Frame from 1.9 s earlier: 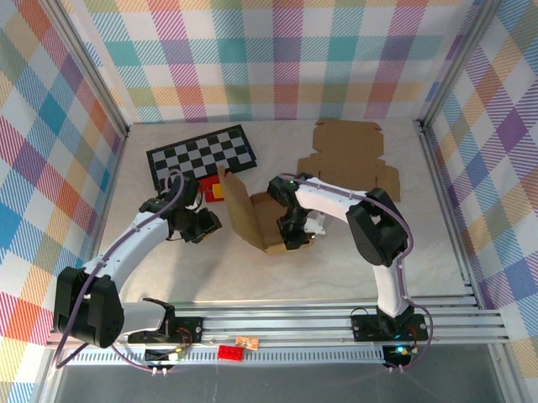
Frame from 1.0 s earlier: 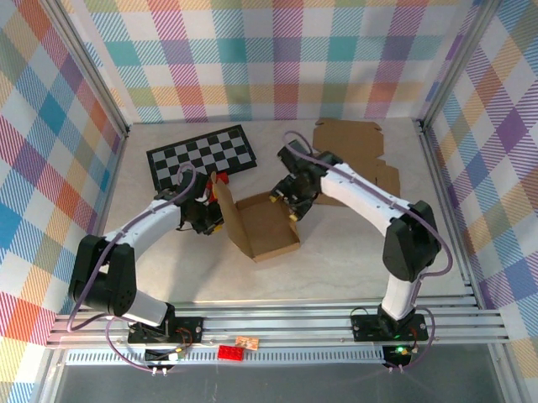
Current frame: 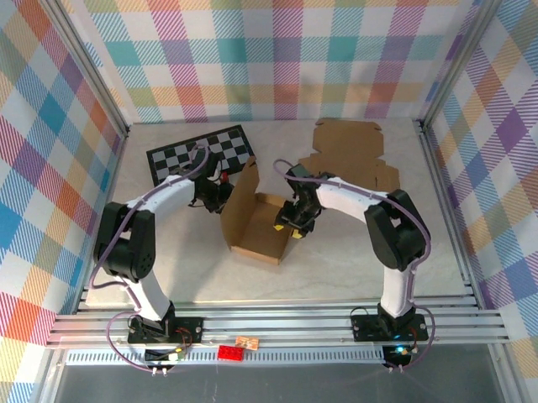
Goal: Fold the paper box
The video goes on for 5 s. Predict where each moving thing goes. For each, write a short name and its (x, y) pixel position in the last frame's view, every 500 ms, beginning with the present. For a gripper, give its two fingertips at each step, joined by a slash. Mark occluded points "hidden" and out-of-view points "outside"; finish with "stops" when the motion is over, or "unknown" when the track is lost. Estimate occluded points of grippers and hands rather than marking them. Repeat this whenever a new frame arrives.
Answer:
brown cardboard box: (256, 217) (254, 214) (252, 211) (254, 211) (253, 211) (254, 212) (257, 214) (261, 216) (264, 216) (271, 212) (272, 213)
robot's left gripper: (233, 207)/(240, 202) (245, 191)/(251, 186) (249, 187)/(255, 183) (255, 191)/(261, 188) (257, 187)/(263, 184) (256, 189)/(263, 186) (234, 189)/(249, 183) (194, 200)/(208, 196) (199, 199)/(209, 199) (224, 204)/(234, 206) (215, 198)/(226, 202)
robot's right gripper: (279, 229)/(291, 235) (267, 225)/(284, 238) (299, 181)/(316, 176) (289, 186)/(296, 171) (283, 185)/(287, 175) (281, 182)/(282, 179) (286, 184)/(286, 183) (292, 187)/(292, 186) (294, 186)/(294, 185) (300, 183)/(300, 183) (300, 184)/(300, 184)

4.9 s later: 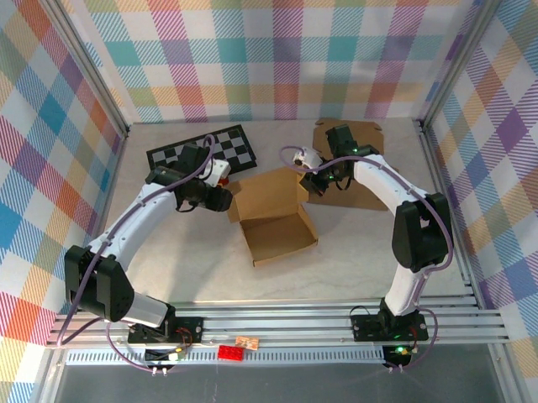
brown cardboard box: (272, 213) (272, 212) (271, 212) (266, 204) (262, 191) (260, 186) (261, 192) (263, 199) (266, 207) (268, 210) (271, 211)
robot's left gripper: (216, 198)/(227, 202) (220, 199)/(229, 202) (226, 200)/(229, 201) (227, 189)/(227, 189) (227, 176)/(227, 176) (231, 167)/(231, 167) (233, 174)/(233, 174) (234, 183)/(234, 183) (234, 189)/(234, 189) (238, 191)/(238, 191) (239, 189)/(239, 189)
robot's right gripper: (300, 184)/(300, 184) (300, 184)/(300, 184) (300, 185)/(300, 184) (295, 182)/(295, 182) (288, 164)/(288, 164) (289, 164)/(289, 164) (291, 172)/(291, 172) (292, 178)/(293, 178) (283, 187)/(294, 186) (276, 188)/(303, 187) (290, 187)/(318, 194)

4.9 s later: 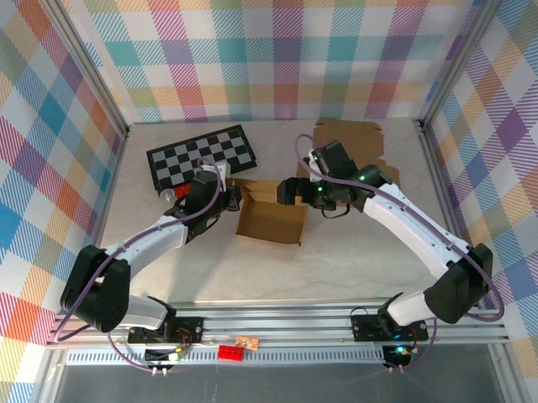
brown cardboard box: (271, 211) (271, 210) (271, 209) (272, 208) (269, 212) (267, 217) (268, 221) stops
robot's left gripper: (239, 190)/(239, 190) (240, 188)/(240, 188) (241, 185)/(241, 185) (241, 185)/(241, 185) (242, 187)/(242, 187) (239, 203)/(243, 202) (235, 219)/(243, 217) (230, 232)/(245, 228) (233, 247)/(246, 242) (209, 191)/(224, 181) (220, 222)/(234, 216)
robot's right gripper: (281, 197)/(309, 200) (308, 161)/(326, 175) (299, 184)/(312, 199) (294, 186)/(302, 198) (294, 194)/(299, 202) (291, 205)/(298, 211) (291, 211)/(297, 215) (291, 213)/(297, 217) stops

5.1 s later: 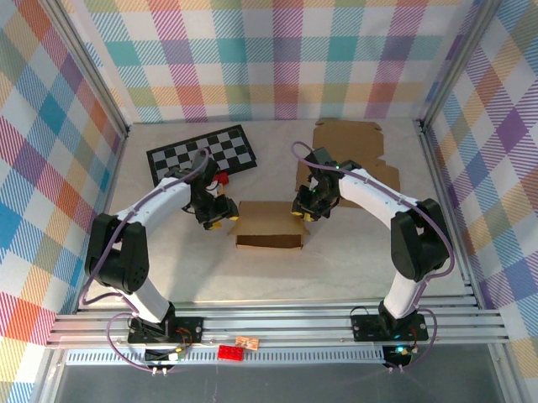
brown cardboard box: (270, 224) (274, 224) (279, 226) (281, 227) (281, 228) (283, 227) (285, 226) (287, 227) (287, 228) (286, 228) (281, 225)
robot's left gripper: (221, 225)/(235, 219) (225, 230)/(238, 224) (227, 232)/(241, 226) (234, 229)/(248, 223) (242, 230)/(252, 225) (245, 228)/(253, 224) (246, 226)/(256, 221) (249, 228)/(257, 224) (255, 227)/(258, 226) (255, 228)/(255, 228) (248, 230)/(248, 230)
robot's right gripper: (295, 214)/(301, 217) (295, 216)/(308, 220) (300, 223)/(313, 225) (300, 224)/(316, 227) (303, 228)/(314, 230) (305, 226)/(320, 230) (303, 217)/(320, 224) (302, 221)/(318, 229) (302, 219)/(317, 228) (301, 218)/(317, 228) (296, 215)/(311, 226)

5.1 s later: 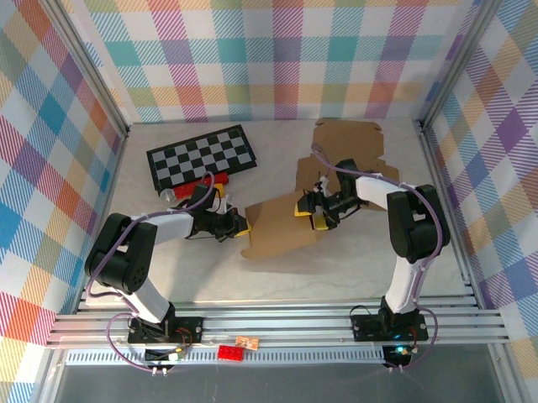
brown cardboard box: (281, 225) (280, 223) (286, 222) (295, 223) (298, 221) stops
robot's left gripper: (248, 230)/(248, 230) (241, 227)/(247, 224) (260, 210)/(268, 219) (267, 220)/(272, 237) (269, 212)/(274, 231) (263, 210)/(272, 238) (270, 212)/(276, 238) (278, 212)/(283, 233) stops
robot's right gripper: (295, 215)/(309, 226) (292, 213)/(299, 222) (302, 213)/(307, 225) (309, 217)/(313, 229) (310, 219)/(313, 231) (310, 220)/(314, 231) (311, 225)/(314, 237) (316, 217)/(321, 236) (347, 204)/(355, 223) (324, 215)/(334, 231) (322, 216)/(330, 229)

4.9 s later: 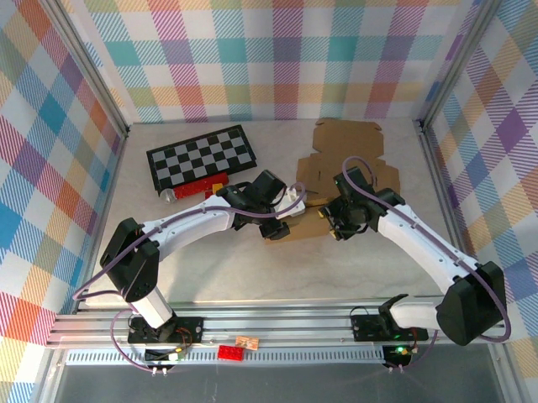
brown cardboard box: (299, 221) (298, 219) (296, 212) (285, 220) (281, 224) (281, 224) (281, 224) (280, 224) (281, 224) (280, 222) (274, 220)
robot's left gripper: (279, 214)/(285, 230) (279, 214)/(285, 227) (278, 210)/(283, 222) (264, 219)/(268, 232) (260, 220)/(265, 234) (261, 221)/(265, 234) (261, 221)/(265, 233) (261, 221)/(265, 233) (261, 220)/(266, 232) (260, 217)/(265, 229) (254, 208)/(263, 223)
robot's right gripper: (323, 216)/(331, 230) (322, 213)/(330, 224) (332, 184)/(344, 185) (321, 194)/(330, 189) (313, 200)/(322, 194) (313, 205)/(320, 200) (313, 204)/(317, 201) (314, 203)/(314, 202) (313, 202)/(314, 202) (311, 201)/(311, 201) (308, 204)/(309, 204)

